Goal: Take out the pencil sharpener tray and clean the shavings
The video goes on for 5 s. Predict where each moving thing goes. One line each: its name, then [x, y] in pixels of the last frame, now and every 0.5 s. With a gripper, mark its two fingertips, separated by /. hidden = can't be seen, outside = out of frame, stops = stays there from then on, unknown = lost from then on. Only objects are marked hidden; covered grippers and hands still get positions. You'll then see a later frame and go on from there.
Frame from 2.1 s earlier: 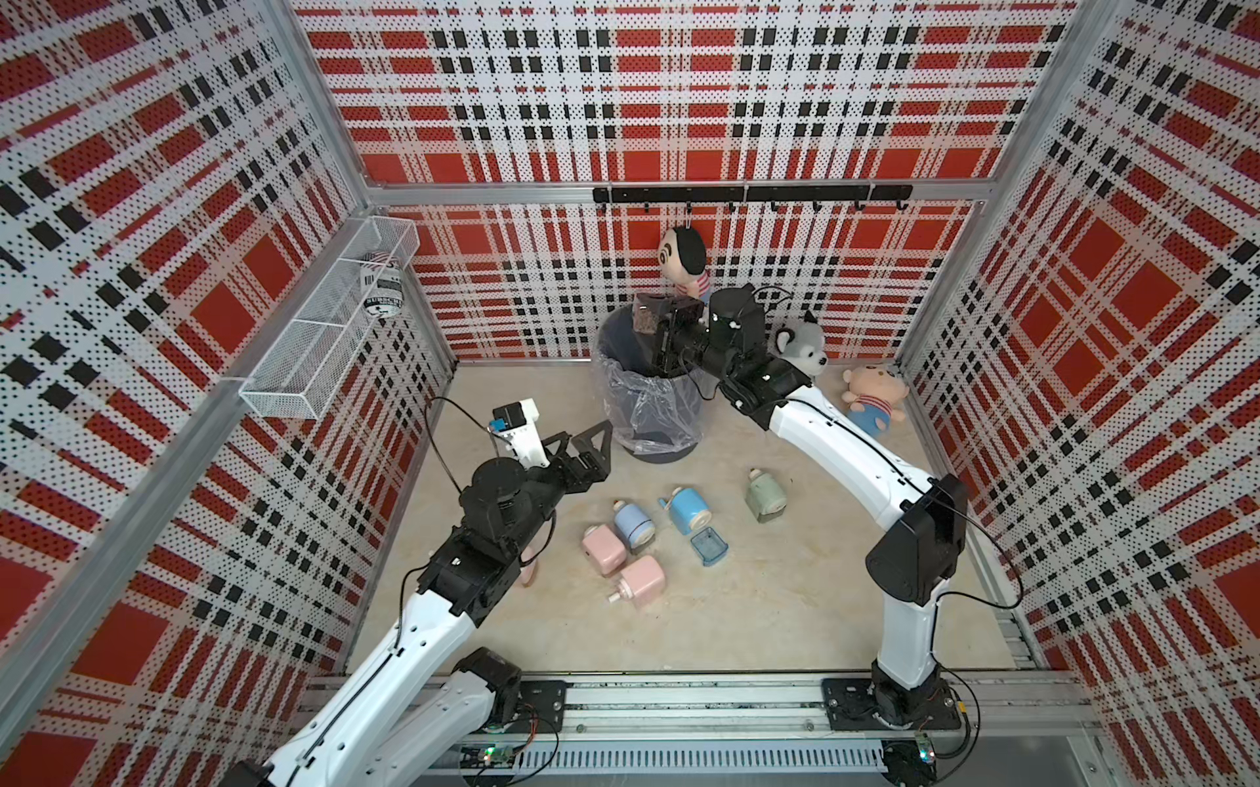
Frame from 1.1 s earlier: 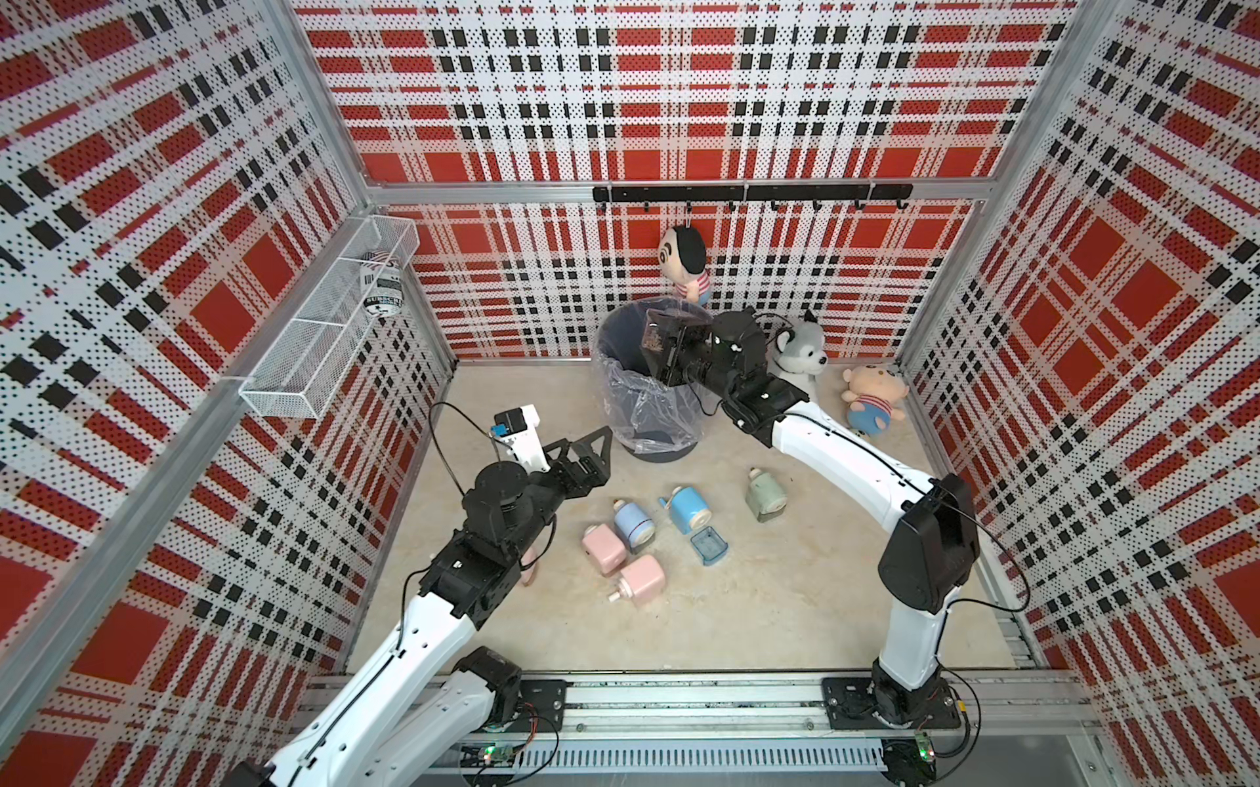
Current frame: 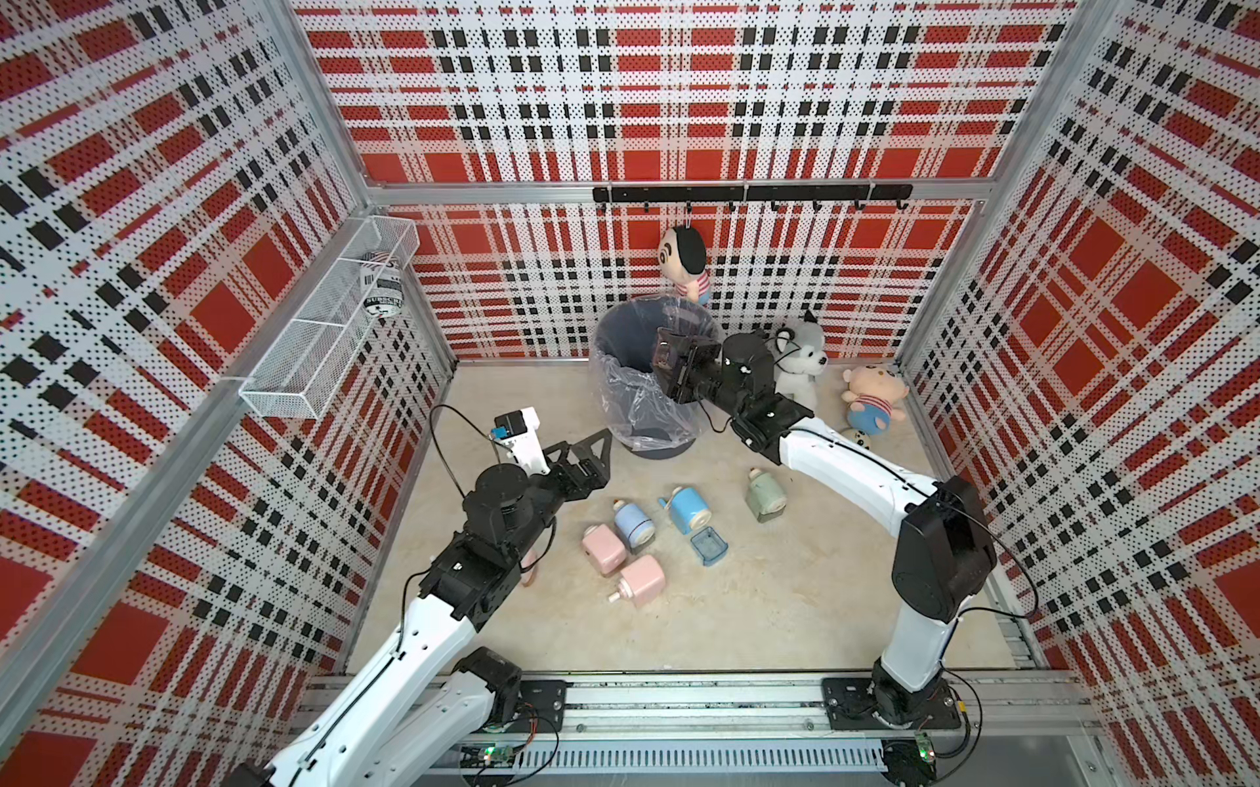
translucent pink shavings tray: [673, 350] [675, 329] [673, 348] [686, 362] [710, 387] [727, 470] [705, 563] [688, 592] stops
robot's left gripper: [567, 444]/[608, 433] [567, 444]/[608, 433] [568, 444]/[609, 433] [571, 448]/[612, 437] [562, 451]/[604, 440] [564, 470]/[603, 457] [572, 498]/[607, 480] [566, 528]/[599, 496] [533, 547]/[565, 502] [478, 564]/[505, 510] [470, 592]/[492, 537]
robot's right gripper: [663, 333]/[655, 361] [664, 311]/[655, 341] [664, 330]/[656, 359] [663, 331]/[656, 360] [685, 360]/[691, 381] [722, 480]/[740, 474] [692, 595]/[711, 574] [688, 611]/[708, 590] [677, 613]/[701, 587] [677, 612]/[713, 574] [689, 585]/[730, 556]

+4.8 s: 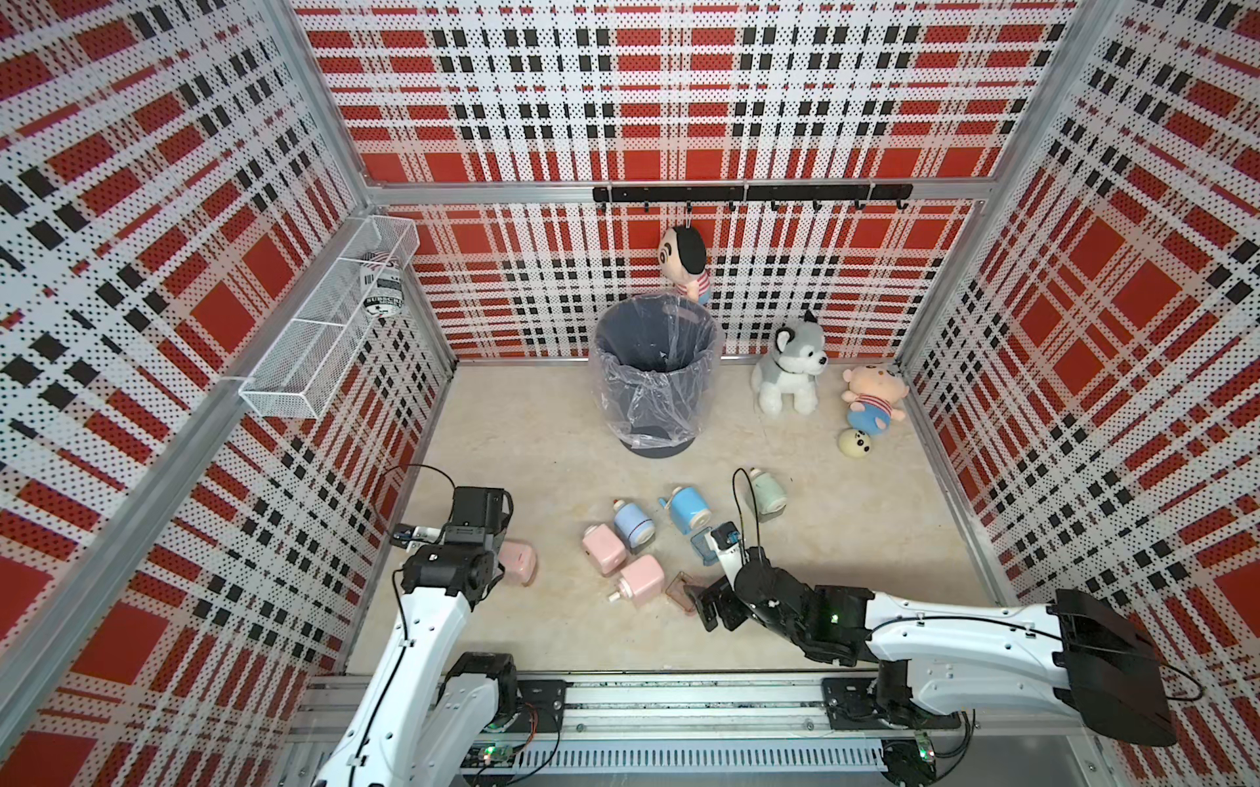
pink pencil sharpener: [518, 563] [518, 563] [520, 567] [527, 554] [533, 541] [538, 531] stops
translucent pink shavings tray: [526, 567] [526, 567] [528, 571] [534, 558] [541, 545] [547, 535] stops
robot's left gripper: [463, 578]/[485, 522] [481, 594]/[501, 543] [491, 597]/[511, 548] [505, 585]/[518, 555] [518, 559]/[533, 529] [517, 533]/[534, 503] [529, 536]/[547, 507] stops
robot's right gripper: [686, 590]/[728, 559] [693, 589]/[735, 560] [691, 586]/[732, 559] [690, 588]/[731, 560] [679, 595]/[713, 557] [611, 584]/[642, 534] [558, 562]/[584, 515] [552, 564]/[573, 526] [548, 557]/[573, 520] stops

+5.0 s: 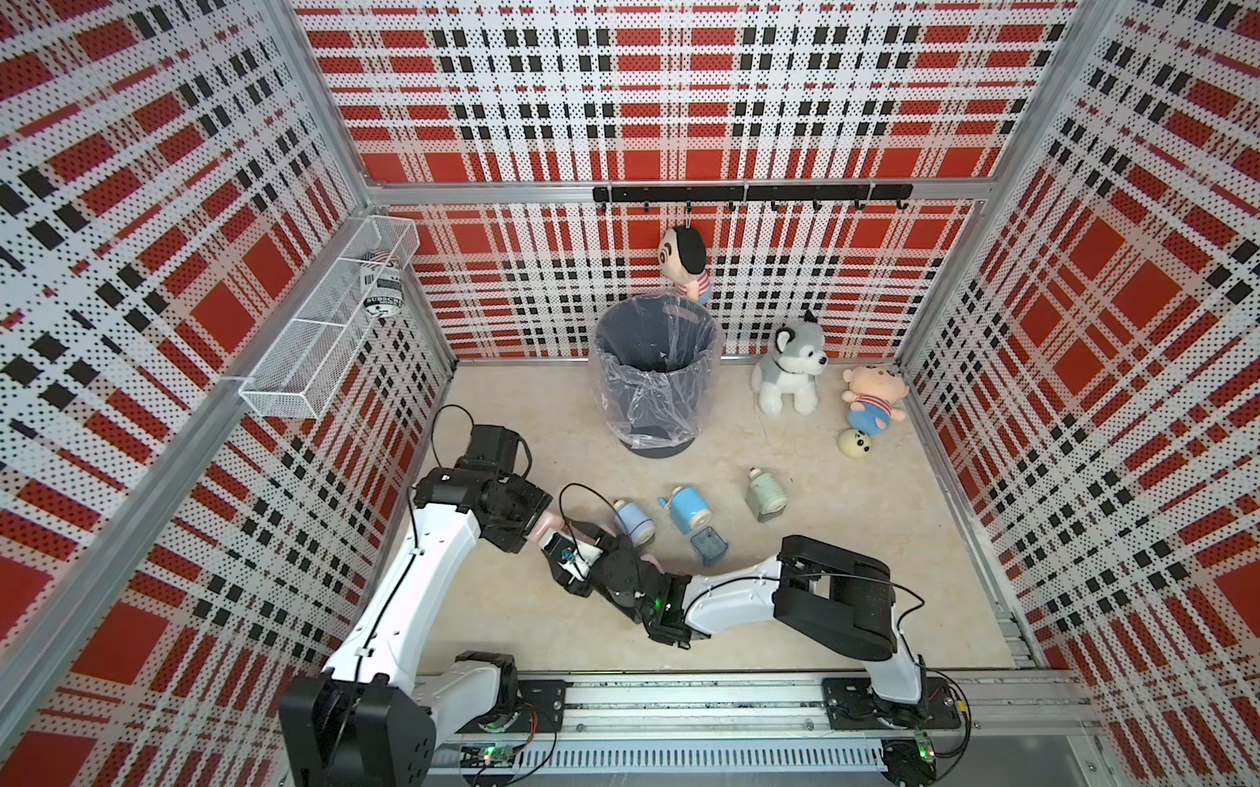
translucent pink shavings tray: [549, 531] [549, 533] [568, 531] [583, 522] [595, 505] [603, 491] [605, 464] [626, 374] [635, 351] [644, 329] [648, 331]
robot's left gripper: [528, 536]/[546, 506] [523, 537]/[541, 507] [509, 531]/[527, 502] [501, 529]/[519, 502] [502, 540]/[521, 516] [496, 552]/[525, 518] [480, 509]/[516, 465] [512, 460]/[552, 424] [545, 432]/[585, 407] [555, 422]/[595, 400] [540, 428]/[578, 404]
robot's right gripper: [544, 550]/[563, 522] [545, 555]/[564, 527] [569, 568]/[587, 540] [581, 550]/[604, 524] [598, 529]/[622, 507] [598, 511]/[623, 491] [598, 483]/[626, 467] [614, 370]/[645, 369] [625, 303]/[647, 319] [641, 320]/[649, 347] [650, 322]/[648, 352]

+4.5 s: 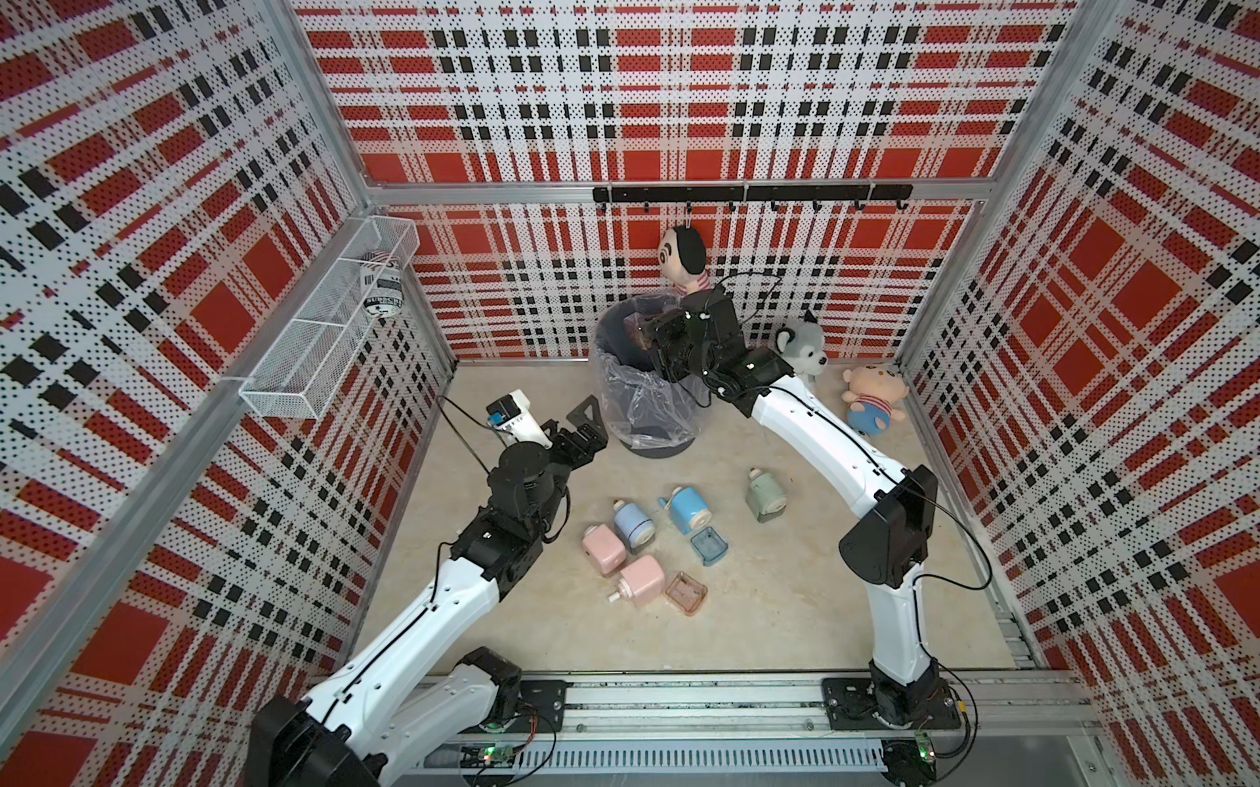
translucent pink shavings tray: [644, 329] [648, 331] [652, 333] [656, 334] [652, 332] [649, 332] [648, 336] [646, 341] [646, 344] [646, 347] [650, 366]
robot's left gripper: [555, 422]/[595, 400] [540, 428]/[578, 404] [550, 435]/[589, 412] [553, 437]/[592, 414] [551, 440]/[590, 417] [549, 441]/[588, 417] [545, 441]/[585, 417] [541, 442]/[582, 418] [540, 441]/[581, 417] [532, 442]/[571, 419] [511, 454]/[549, 429]
robot's right gripper: [641, 320]/[649, 347] [650, 322]/[648, 352] [664, 327]/[659, 357] [662, 319]/[656, 350] [656, 331]/[650, 360] [651, 309]/[644, 340] [650, 331]/[644, 360] [650, 332]/[644, 361] [651, 331]/[646, 360] [645, 334]/[646, 362] [644, 353]/[661, 368]

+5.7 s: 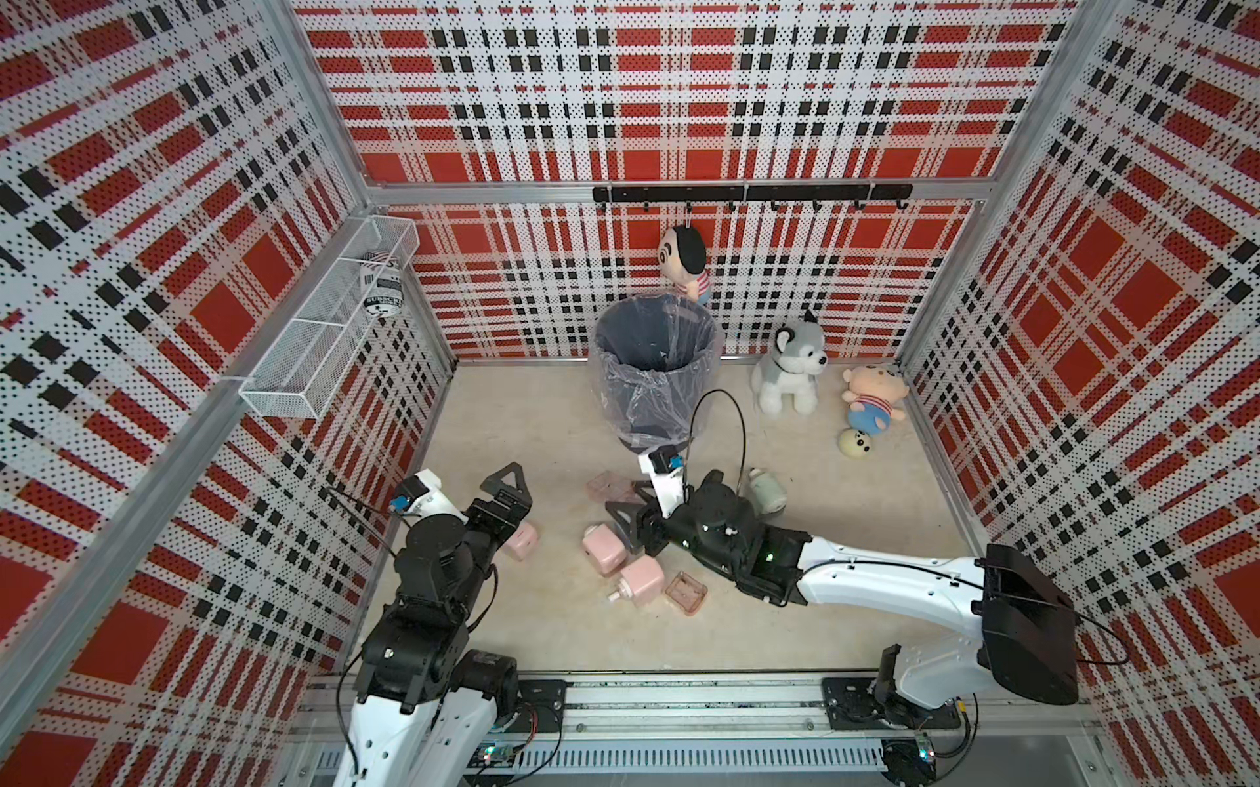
translucent pink shavings tray: [608, 490] [563, 569] [547, 576] [539, 571] [538, 567] [539, 567] [539, 567] [539, 567] hidden hidden [539, 567]
robot's left gripper: [487, 502]/[519, 466] [479, 532]/[509, 488] [460, 537]/[482, 489] [460, 528]/[482, 482] [477, 504]/[500, 468] [480, 503]/[503, 469] [510, 499]/[536, 461] [529, 515]/[557, 473] [571, 537]/[599, 499] [589, 565]/[618, 525] [592, 568]/[617, 532]
robot's right gripper: [608, 506]/[630, 489] [563, 587]/[586, 562] [546, 592]/[569, 569] [538, 588]/[563, 568] [533, 584]/[557, 565] [532, 589]/[565, 564] [543, 598]/[585, 561] [575, 583]/[618, 548] [611, 553]/[656, 526] [667, 542]/[712, 521] [680, 545]/[722, 527]

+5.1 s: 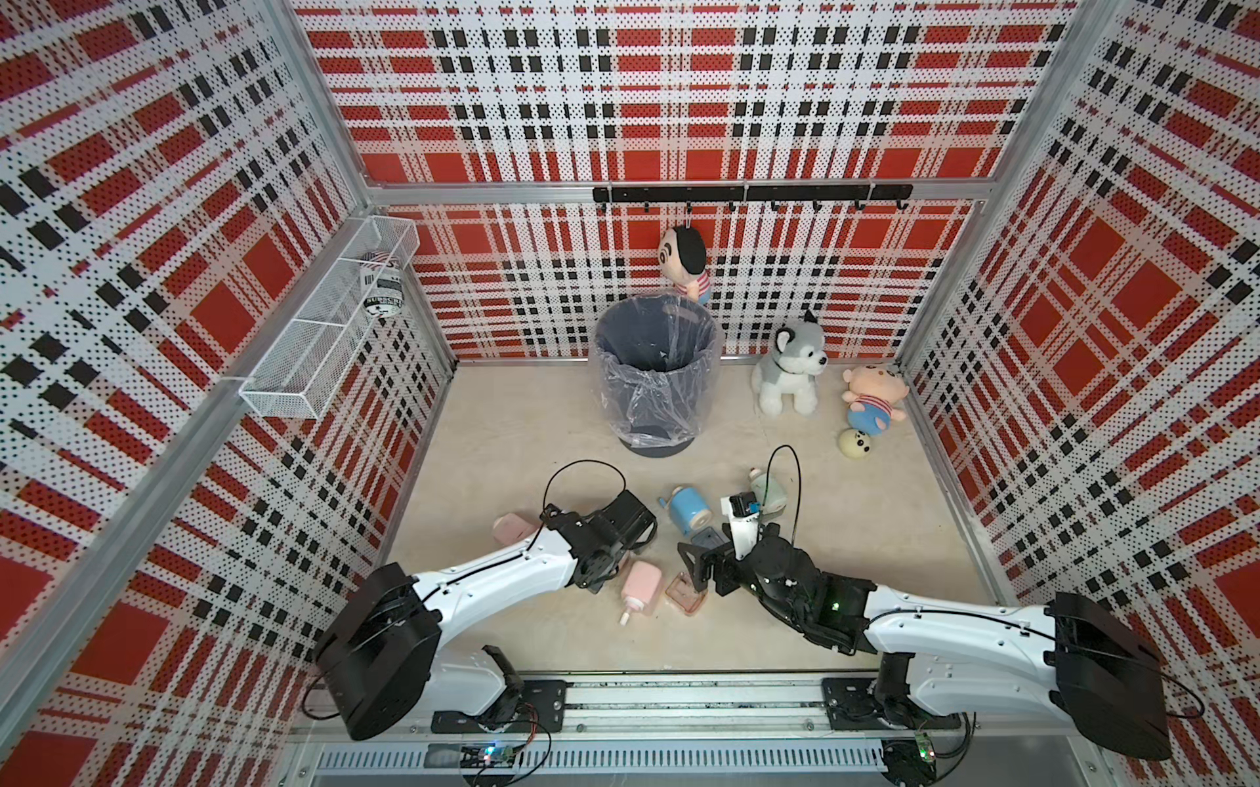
pink pencil sharpener: hidden [610, 551] [609, 551] [599, 536] [583, 512] [560, 511] stops
robot's left gripper: [592, 568]/[617, 533] [591, 570]/[615, 541] [587, 564]/[609, 538] [586, 553]/[606, 528] [562, 513]/[584, 487] [537, 513]/[559, 485] stops
robot's right gripper: [680, 546]/[723, 528] [680, 547]/[722, 529] [679, 550]/[720, 532] [673, 559]/[712, 535] [633, 566]/[671, 528] [578, 553]/[613, 508] [553, 539]/[583, 500] [555, 536]/[582, 504] [551, 534]/[575, 505] [554, 537]/[576, 511] [558, 543]/[580, 517]

